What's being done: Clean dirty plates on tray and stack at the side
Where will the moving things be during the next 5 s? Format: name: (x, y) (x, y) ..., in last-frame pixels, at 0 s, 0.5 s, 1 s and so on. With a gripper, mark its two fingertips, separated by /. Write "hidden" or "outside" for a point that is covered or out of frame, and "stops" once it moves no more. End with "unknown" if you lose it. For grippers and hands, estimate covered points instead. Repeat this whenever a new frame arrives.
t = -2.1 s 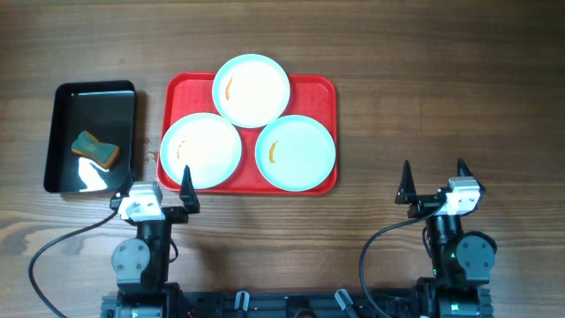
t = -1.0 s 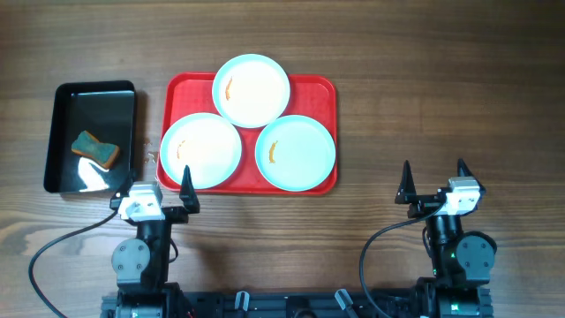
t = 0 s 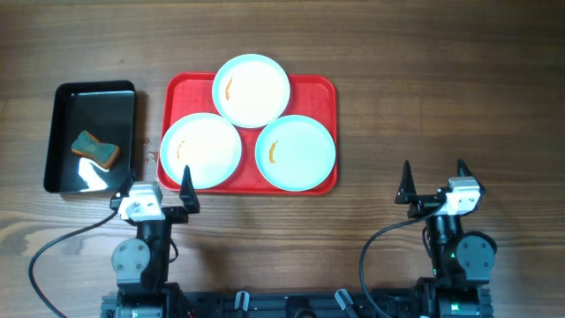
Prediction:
robot's left gripper: (136, 169)/(185, 167) (136, 169)/(185, 167) (136, 169)/(185, 167) (136, 169)/(185, 167) (136, 169)/(185, 167) (208, 171)/(241, 204) (183, 159)/(223, 183) (181, 140)/(217, 131) (115, 141)/(155, 111) (80, 139)/(112, 101) (84, 153)/(107, 124)

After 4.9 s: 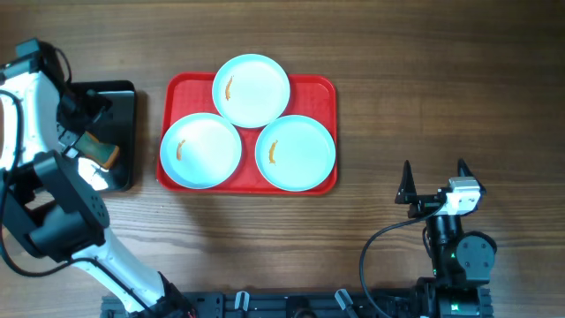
robot's left gripper: (86, 151)/(111, 120) (101, 166)/(121, 139) (112, 162)/(119, 153) (103, 168)/(123, 142) (106, 149)/(106, 149) (89, 161)/(114, 130) (88, 145)/(98, 132) (81, 157)/(106, 126) (100, 151)/(101, 149) (93, 168)/(119, 137) (113, 154)/(113, 154)

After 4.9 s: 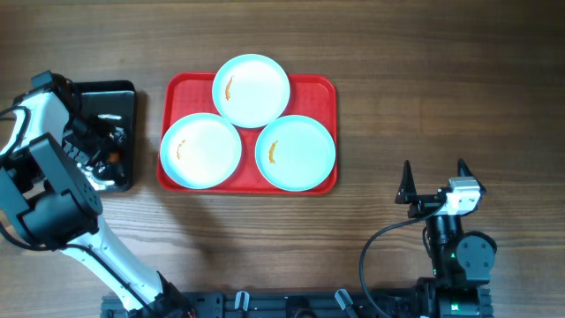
robot's left gripper: (113, 155)/(114, 154) (97, 164)/(121, 132) (95, 139)/(97, 136) (88, 163)/(113, 132) (109, 155)/(113, 150) (106, 167)/(124, 144) (117, 158)/(123, 150) (110, 164)/(123, 147) (111, 157)/(112, 156) (96, 167)/(119, 139) (104, 154)/(104, 153)

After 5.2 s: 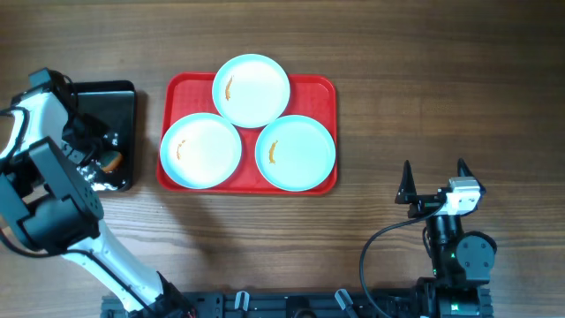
green and orange sponge: (102, 156) (95, 136) (98, 122) (90, 96) (90, 95) (96, 113) (81, 82) (96, 113) (85, 102) (66, 82) (64, 89)
robot's left gripper: (102, 154)/(102, 154) (90, 117)/(90, 117) (90, 101)/(90, 101) (97, 102)/(97, 102) (83, 93)/(83, 93) (103, 111)/(103, 111) (83, 70)/(83, 70) (103, 133)/(103, 133) (82, 86)/(82, 86) (91, 112)/(91, 112) (83, 108)/(83, 108)

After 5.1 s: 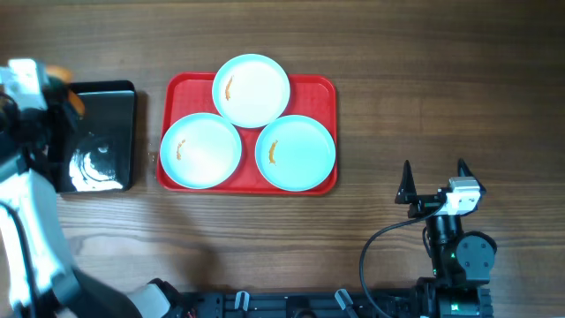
green and orange sponge: (64, 91) (60, 94) (55, 98) (77, 123) (99, 120) (137, 108) (197, 137) (205, 149) (197, 153) stops
robot's left gripper: (61, 82)/(61, 82) (82, 114)/(82, 114) (64, 108)/(64, 108) (74, 115)/(74, 115) (70, 112)/(70, 112) (151, 103)/(152, 103) (208, 147)/(208, 147) (210, 146)/(210, 146) (181, 153)/(218, 144) stops

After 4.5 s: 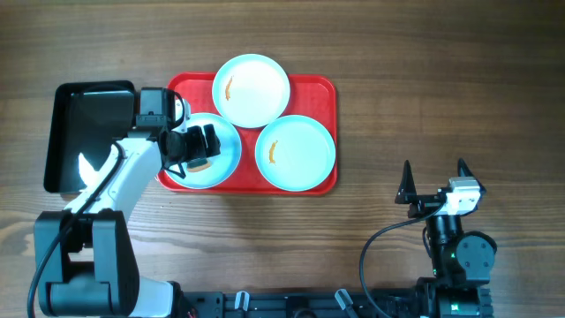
robot's left gripper: (181, 153)/(218, 144) (181, 153)/(218, 144) (181, 153)/(218, 144) (181, 153)/(218, 144) (181, 154)/(218, 144) (187, 156)/(223, 145) (188, 165)/(222, 149) (172, 171)/(205, 149) stops
robot's right gripper: (408, 162)/(457, 160) (408, 162)/(457, 160) (388, 168)/(424, 160) (410, 185)/(388, 172) (399, 122)/(405, 115) (299, 81)/(344, 74) (256, 81)/(295, 82) (225, 114)/(248, 107) (231, 127)/(246, 123) (228, 141)/(240, 137) (234, 142)/(242, 140)

